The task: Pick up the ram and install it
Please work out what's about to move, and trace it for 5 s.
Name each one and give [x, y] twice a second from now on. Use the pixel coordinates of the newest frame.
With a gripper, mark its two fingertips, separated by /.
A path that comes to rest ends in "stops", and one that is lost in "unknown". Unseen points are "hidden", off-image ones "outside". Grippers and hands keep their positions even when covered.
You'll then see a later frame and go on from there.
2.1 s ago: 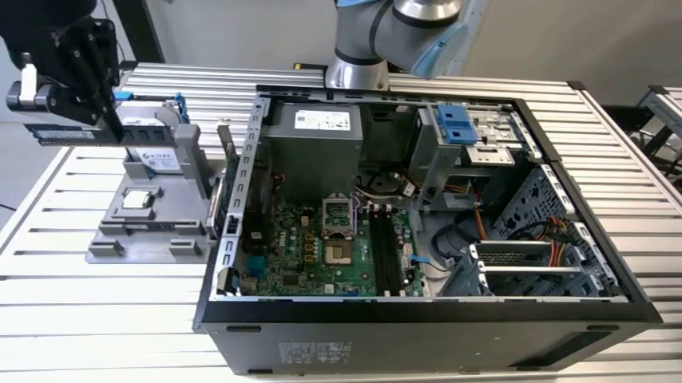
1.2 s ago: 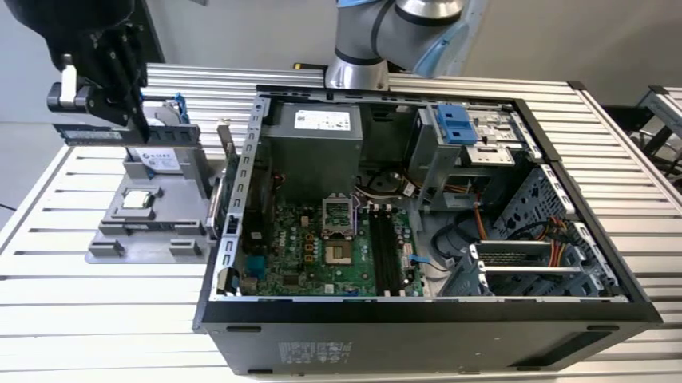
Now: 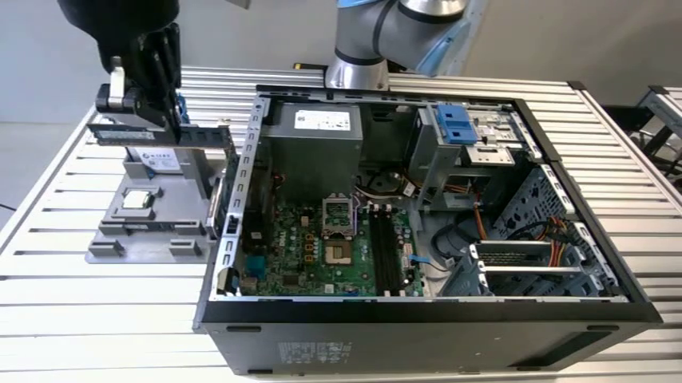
RAM module: [161, 136] [174, 136] [183, 137] [191, 137] [193, 137] [203, 137] [215, 137] [228, 137] [237, 137] [245, 137] [251, 137]
gripper: [172, 138]/[172, 138] [184, 138]/[184, 138] [196, 138]/[196, 138] [204, 138]/[204, 138] [205, 138]/[205, 138] [214, 139]/[214, 139] [228, 139]/[228, 139] [239, 139]/[239, 139] [247, 139]/[247, 139] [257, 139]/[257, 139] [267, 140]/[267, 140]

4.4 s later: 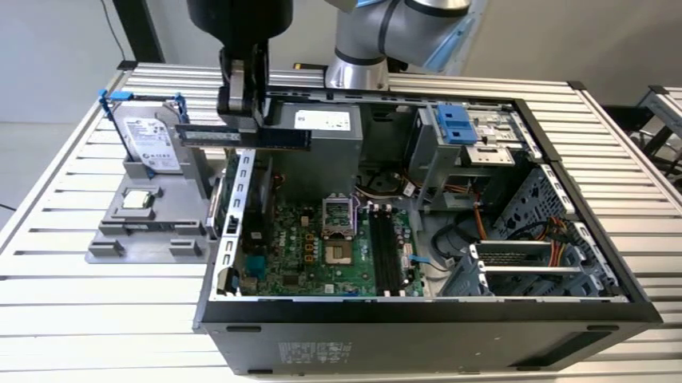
RAM module: [244, 137] [250, 137] [256, 137] [261, 137] [267, 137] [271, 137] [276, 138] [287, 138] [303, 138] [320, 138] [340, 139]
gripper: [254, 139]/[254, 139] [265, 140]/[265, 140] [274, 140]/[274, 140] [278, 140]/[278, 140] [279, 140]/[279, 140] [279, 140]/[279, 140] [285, 140]/[285, 140] [297, 140]/[297, 140] [312, 141]/[312, 141] [329, 141]/[329, 141] [347, 141]/[347, 141]

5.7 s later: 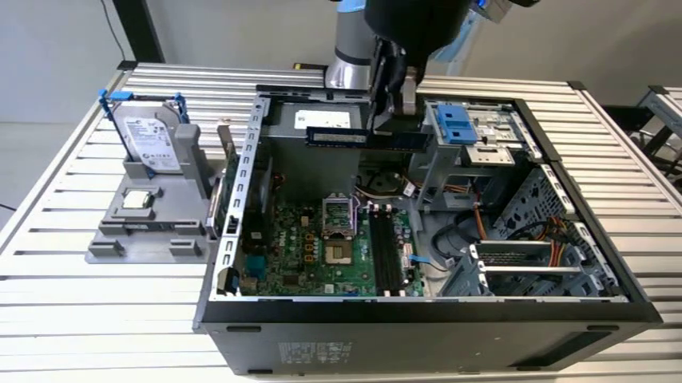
RAM module: [369, 139] [385, 139] [398, 140] [409, 140] [416, 140] [421, 140] [423, 140] stops
gripper: [375, 142]/[375, 142] [393, 142]/[393, 142] [404, 142]/[404, 142] [415, 143]/[415, 143] [422, 143]/[422, 143] [426, 143]/[426, 143] [429, 143]/[429, 143] stops

